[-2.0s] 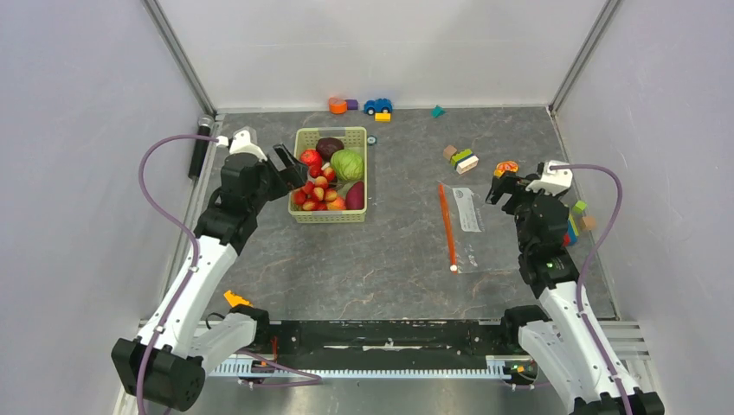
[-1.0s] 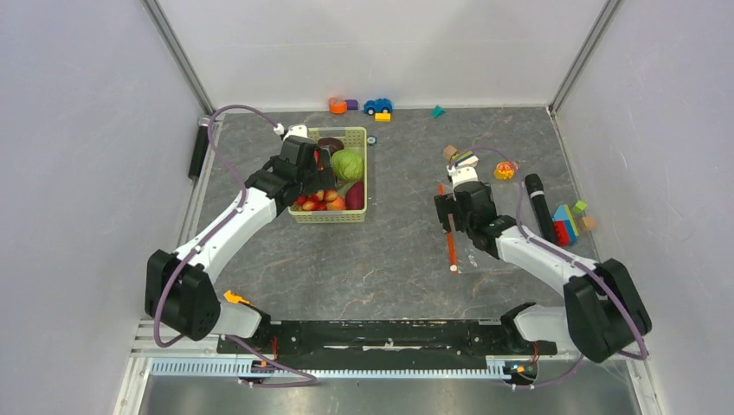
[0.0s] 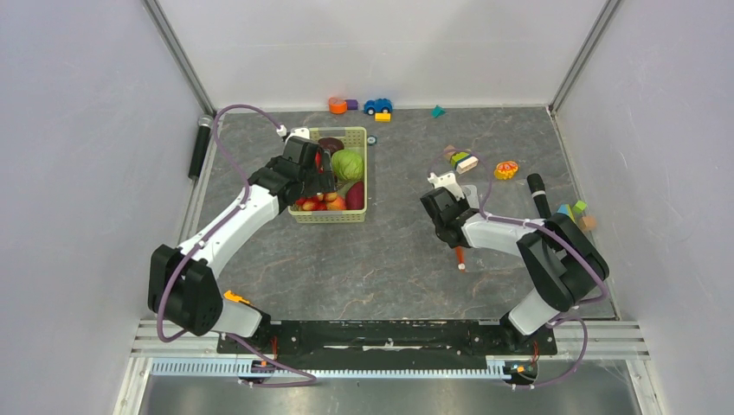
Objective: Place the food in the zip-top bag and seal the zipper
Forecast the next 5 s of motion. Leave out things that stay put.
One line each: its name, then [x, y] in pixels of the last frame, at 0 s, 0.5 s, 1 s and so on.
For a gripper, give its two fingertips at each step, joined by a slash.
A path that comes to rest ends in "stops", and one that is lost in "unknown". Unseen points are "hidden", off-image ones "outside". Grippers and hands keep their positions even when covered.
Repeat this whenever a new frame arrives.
clear zip-top bag with orange zipper: [485, 227] [474, 212] [443, 205] [438, 205] [434, 205] [429, 205] [428, 194] [451, 201] [460, 200] stops
robot's left gripper: [296, 188]/[328, 184] [328, 186]/[359, 186] [380, 196]/[407, 201] [401, 198]/[401, 198] [407, 201]/[407, 201] [408, 195]/[408, 195] [388, 197]/[388, 197] [407, 205]/[410, 205] [406, 205]/[434, 211] [341, 168]/[375, 170] [291, 179]/[323, 174]
robot's right gripper: [469, 218]/[472, 217] [457, 199]/[457, 199] [428, 195]/[428, 195] [418, 194]/[418, 194] [427, 191]/[447, 185] [418, 196]/[436, 189] [458, 189]/[458, 189] [473, 191]/[473, 191] [469, 193]/[469, 193] stops

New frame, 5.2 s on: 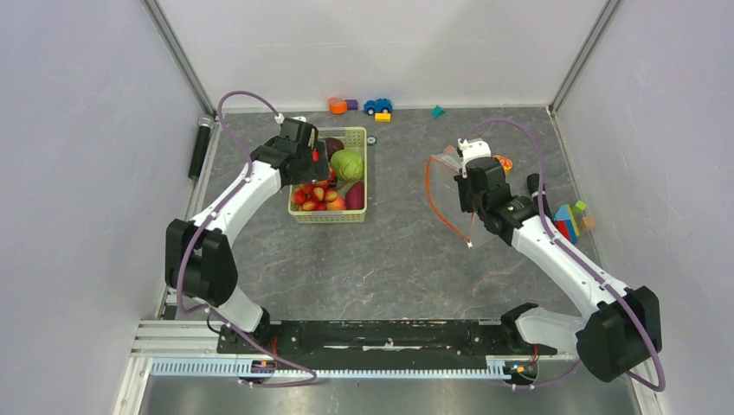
clear zip-top bag with orange zipper: [461, 199] [460, 201] [460, 201] [460, 201] [460, 201] [459, 201] [458, 201] [453, 201] [440, 200] [425, 198] [423, 194]
bunch of red lychee-like fruit: [317, 189] [317, 189] [317, 190] [318, 190] [319, 190] [324, 189] [333, 186] [348, 178] [373, 170] [399, 167] [403, 183]
robot's left gripper: [292, 181]/[323, 176] [303, 191]/[329, 187] [305, 193]/[330, 189] [306, 192]/[330, 188] [313, 182]/[322, 180] [314, 176]/[324, 174] [315, 164]/[325, 162] [332, 142]/[341, 142] [366, 123]/[372, 126] [397, 127]/[401, 129] [400, 151]/[405, 152]
robot's right gripper: [467, 192]/[467, 192] [465, 194]/[465, 194] [464, 194]/[464, 194] [464, 194]/[464, 194] [465, 194]/[465, 194] [465, 193]/[465, 193] [463, 194]/[463, 194] [453, 195]/[453, 195] [429, 196]/[429, 196] [415, 194]/[415, 194] [413, 187]/[413, 187]

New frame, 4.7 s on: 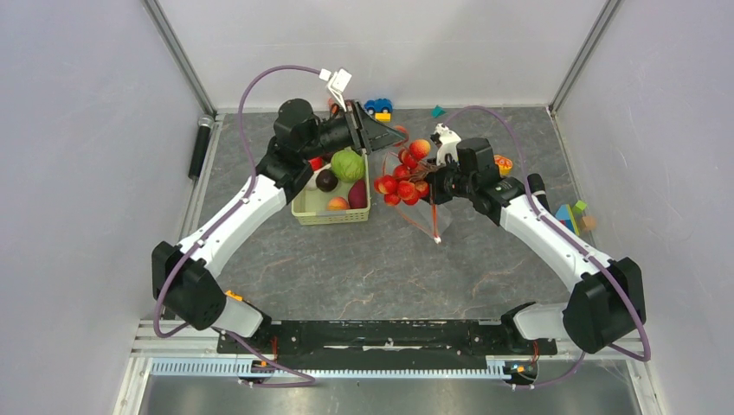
clear zip-top bag with orange zipper: [422, 198] [423, 190] [424, 185] [418, 195] [413, 205] [406, 203] [404, 202] [423, 209] [430, 212] stops
bunch of red lychee-like fruit: [405, 172] [402, 191] [399, 208] [401, 200] [402, 193] [416, 200] [419, 210] [396, 208] [388, 205] [384, 198] [372, 187]
robot's left gripper: [402, 134]/[406, 135] [394, 162]/[400, 163] [387, 176]/[394, 178] [407, 154]/[412, 157] [417, 154]/[419, 158] [439, 158]/[438, 164] [438, 166]/[439, 172] [411, 161]/[416, 166] [394, 162]/[401, 167] [374, 152]/[383, 156] [349, 144]/[360, 145]
robot's right gripper: [414, 193]/[414, 193] [413, 184]/[413, 184] [413, 182]/[413, 182] [403, 209]/[403, 209] [397, 206]/[397, 206] [399, 209]/[399, 209] [401, 207]/[401, 207] [402, 206]/[402, 206] [401, 205]/[401, 205] [403, 201]/[403, 201] [412, 198]/[412, 198]

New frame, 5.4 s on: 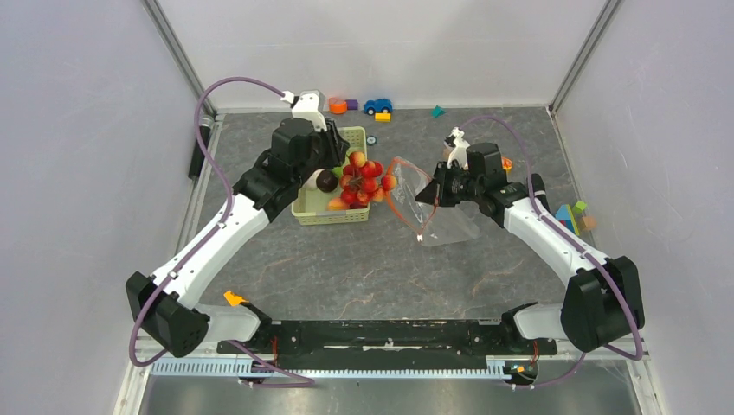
clear zip-top bag with orange zipper: [431, 205] [449, 206] [453, 206] [457, 208] [458, 209] [459, 209] [459, 208] [459, 209] [456, 211] [428, 202] [407, 196]
bunch of red lychee-like fruit: [365, 181] [312, 181] [315, 189] [314, 191] [314, 191] [314, 191] [315, 191] [318, 186] [321, 169] [345, 162] [378, 163]
robot's left gripper: [334, 143]/[345, 143] [302, 158]/[313, 154] [307, 165]/[336, 160] [335, 144]/[356, 167] [347, 180]/[355, 201] [342, 182]/[349, 199] [343, 182]/[346, 190] [344, 183]/[344, 183] [330, 138]/[330, 138] [360, 124]/[360, 124] [361, 120]/[361, 120]
robot's right gripper: [417, 198]/[417, 198] [434, 200]/[434, 200] [438, 202]/[438, 202] [448, 202]/[448, 202] [450, 205]/[450, 205] [451, 204]/[451, 204] [451, 203]/[451, 203] [452, 205]/[452, 205] [449, 207]/[449, 207] [423, 207]/[423, 207] [406, 187]/[406, 187]

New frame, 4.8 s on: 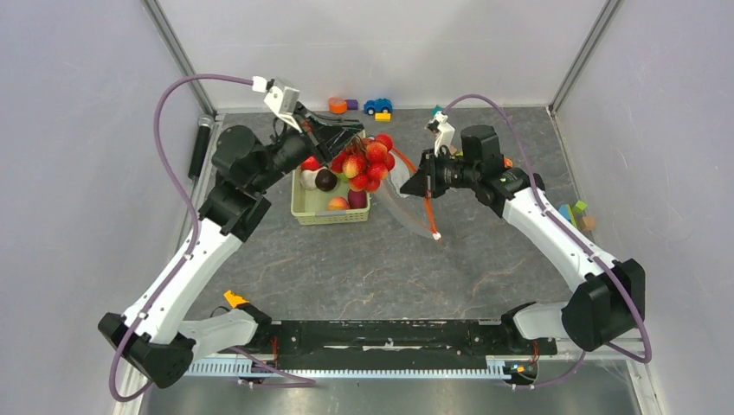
clear zip-top bag with orange zipper: [408, 194] [405, 198] [408, 195] [406, 196] [406, 199] [402, 203] [401, 207] [397, 208] [401, 210] [403, 209] [409, 205]
bunch of red lychee-like fruit: [364, 162] [396, 165] [407, 182] [389, 195] [373, 196] [372, 194] [375, 195] [379, 198] [402, 218] stops
robot's left gripper: [361, 123]/[361, 123] [390, 123]/[390, 123] [406, 141]/[406, 141] [386, 156]/[386, 156] [370, 159]/[370, 159] [374, 161]/[374, 161] [382, 158]/[382, 158] [379, 165]/[382, 165] [362, 164]/[391, 169] [349, 194]/[378, 197] [381, 199]/[381, 199]
robot's right gripper: [401, 189]/[401, 189] [407, 190]/[407, 190] [402, 188]/[402, 188] [396, 187]/[396, 187] [395, 188]/[395, 188] [394, 190]/[394, 190] [389, 193]/[389, 193] [390, 193]/[390, 193] [395, 191]/[395, 191] [405, 199]/[405, 199] [431, 191]/[434, 190]

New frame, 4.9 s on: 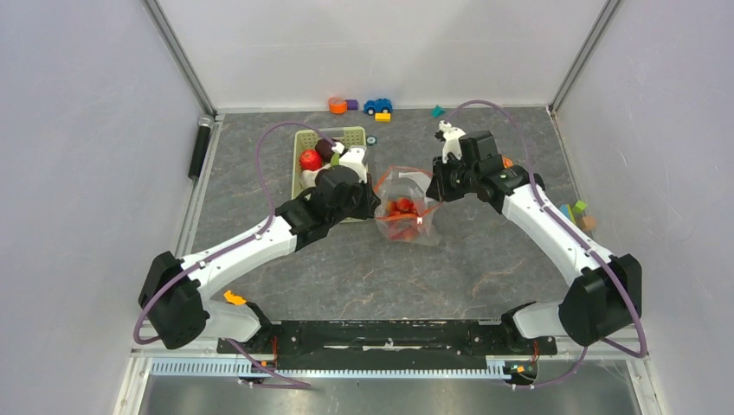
clear zip-top bag with orange zipper: [407, 206] [424, 198] [433, 198] stops
bunch of red lychee-like fruit: [403, 218] [416, 216] stops
small dark round fruit: hidden hidden hidden hidden [326, 181] [326, 181] [326, 181] [325, 178] [323, 173] [358, 160] [409, 164]
robot's left gripper: [379, 200]/[379, 200] [407, 176]/[407, 176] [418, 168]/[420, 169] [383, 158]/[415, 168] [310, 163]/[343, 159] [307, 183]/[334, 178] [315, 183]/[337, 179] [317, 180]/[336, 177] [313, 177]/[332, 173] [338, 157]/[358, 158] [405, 161]/[421, 174]
robot's right gripper: [427, 193]/[430, 192] [456, 187]/[462, 184] [470, 185]/[470, 185] [469, 185]/[469, 185] [469, 185]/[469, 185] [469, 187]/[469, 187] [470, 187]/[470, 187] [470, 187]/[470, 187] [468, 187]/[468, 187] [466, 186]/[466, 186] [463, 187]/[463, 187]

